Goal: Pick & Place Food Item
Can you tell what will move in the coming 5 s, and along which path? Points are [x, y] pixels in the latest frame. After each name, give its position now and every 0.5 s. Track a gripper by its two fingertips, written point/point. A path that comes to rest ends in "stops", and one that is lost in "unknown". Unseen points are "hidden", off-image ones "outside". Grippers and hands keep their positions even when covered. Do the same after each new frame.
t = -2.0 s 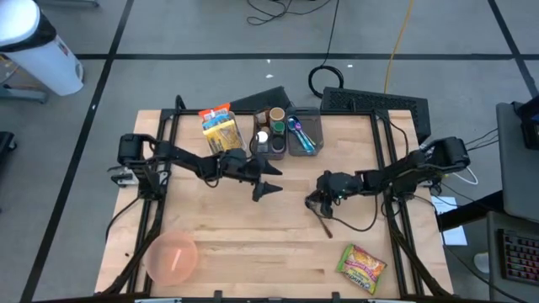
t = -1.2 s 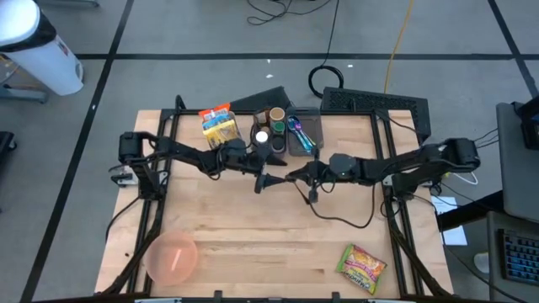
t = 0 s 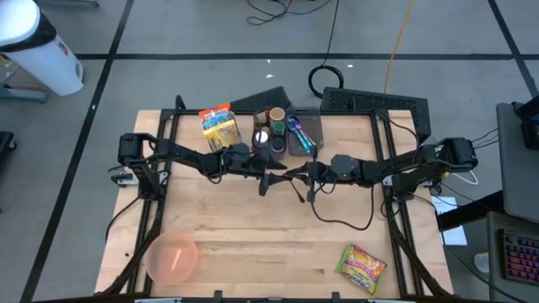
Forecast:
dark metal spoon: [292, 183] [291, 182] [291, 176] [293, 151] [299, 135] [300, 136] [299, 136] [298, 136] [298, 136] [298, 136] [307, 126]
robot's left gripper: [287, 168]/[288, 178] [288, 172]/[288, 172] [288, 169]/[288, 169] [287, 144]/[287, 144] [289, 131]/[289, 131] [290, 131]/[290, 132] [289, 130]/[289, 131] [288, 129]/[289, 130] [289, 130]/[289, 130] [290, 129]/[293, 135] [288, 130]/[289, 142]
robot's right gripper: [286, 173]/[286, 173] [286, 172]/[286, 172] [285, 173]/[286, 164] [288, 163]/[295, 148] [295, 150]/[305, 138] [293, 141]/[304, 131] [297, 138]/[304, 132] [299, 136]/[301, 135] [299, 136]/[299, 136] [299, 136]/[299, 136] [310, 124]/[310, 124]

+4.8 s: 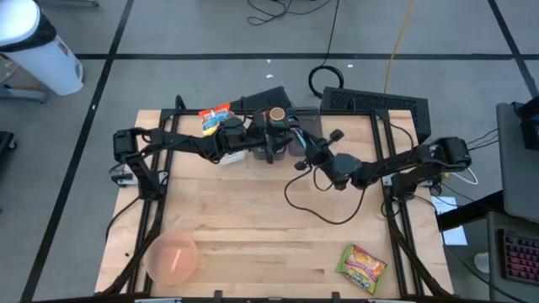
dark metal spoon: [299, 133] [319, 114] [309, 104] [298, 116] [297, 123] [297, 127] [297, 130] stops
robot's left gripper: [290, 128]/[293, 138] [272, 132]/[273, 145] [254, 141]/[256, 154] [250, 154]/[251, 167] [252, 159]/[252, 173] [252, 157]/[252, 171] [252, 157]/[252, 170] [251, 157]/[252, 171] [249, 152]/[251, 166] [225, 152]/[226, 165] [223, 167]/[221, 180]
robot's right gripper: [303, 131]/[303, 131] [320, 114]/[320, 114] [309, 105]/[309, 105] [299, 119]/[299, 119] [300, 127]/[300, 127] [301, 133]/[301, 133] [298, 135]/[298, 135] [298, 136]/[299, 135] [296, 131]/[299, 128] [293, 151]/[296, 143] [303, 188]/[301, 176]

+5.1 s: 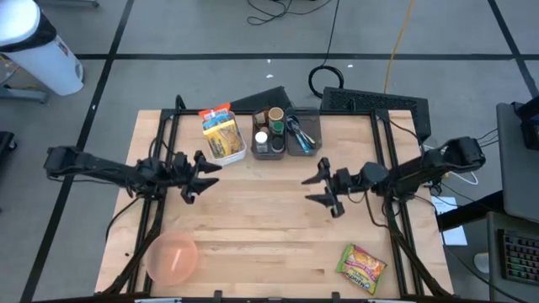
green and pink noodle packet: [361, 268] [361, 268] [361, 268] [361, 268] [361, 268] [361, 268] [361, 269] [362, 270] [362, 271] [347, 264] [322, 249]
robot's left gripper: [222, 168]/[219, 180] [233, 173]/[231, 184] [248, 185]/[248, 197] [262, 199]/[261, 213] [264, 200]/[262, 213] [265, 196]/[262, 209] [264, 204]/[260, 217] [261, 213]/[257, 226] [257, 219]/[254, 233] [256, 219]/[254, 233] [260, 210]/[258, 224]
robot's right gripper: [305, 195]/[302, 182] [307, 213]/[302, 202] [303, 216]/[299, 205] [318, 223]/[316, 214] [338, 232]/[339, 225] [350, 244]/[352, 238] [351, 245]/[353, 239] [352, 254]/[353, 248] [351, 258]/[352, 252] [343, 250]/[343, 250] [311, 236]/[311, 236]

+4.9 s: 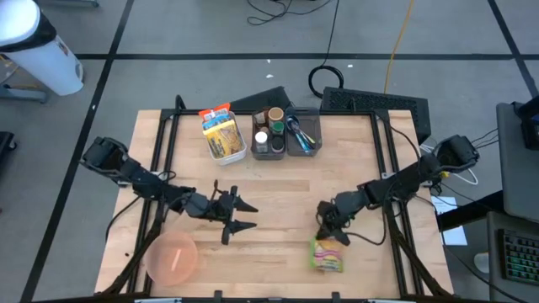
green and pink noodle packet: [327, 254] [303, 228] [285, 208] [285, 202] [287, 204] [285, 198] [285, 196] [285, 194] [285, 191] stops
robot's left gripper: [259, 212]/[257, 226] [270, 197]/[272, 212] [273, 180]/[276, 193] [283, 183]/[286, 196] [280, 177]/[284, 190] [279, 183]/[284, 195] [279, 184]/[284, 196] [279, 186]/[284, 198] [280, 189]/[283, 195] stops
robot's right gripper: [317, 240]/[317, 240] [298, 215]/[298, 215] [291, 201]/[291, 201] [289, 194]/[289, 194] [290, 192]/[290, 192] stops

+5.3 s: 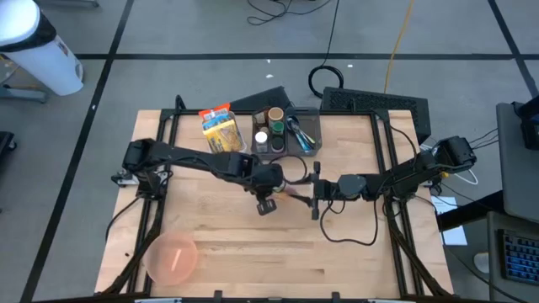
green and pink noodle packet: [280, 189] [249, 154] [236, 128] [233, 123] [232, 124] [228, 132] [223, 140] [225, 143] stops
robot's left gripper: [273, 192]/[273, 192] [242, 162]/[242, 162] [227, 134]/[227, 134] [220, 127]/[220, 128] [219, 126]/[219, 126] [213, 135]/[213, 135] [217, 141]/[217, 141] [223, 146]/[223, 146] [225, 145]/[226, 146] [222, 141]/[227, 149] [223, 127]/[228, 137]
robot's right gripper: [288, 195]/[289, 185] [290, 199]/[290, 185] [289, 194]/[290, 180] [287, 182]/[289, 169] stops

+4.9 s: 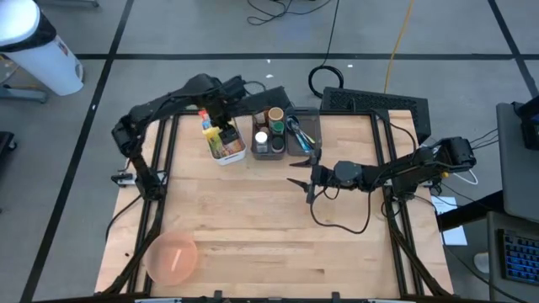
robot's left gripper: [223, 132]/[228, 141] [216, 116]/[221, 127] [207, 144]/[210, 154] [216, 153]/[216, 165] [217, 162]/[215, 175] [218, 165]/[217, 178] [216, 165]/[215, 179] [213, 166]/[212, 179] [212, 161]/[213, 174] stops
robot's right gripper: [287, 178]/[289, 166] [287, 178]/[289, 166] [287, 178]/[289, 165] [309, 169]/[311, 156] [331, 173]/[332, 161] [335, 176]/[335, 164] [338, 177]/[338, 166] stops

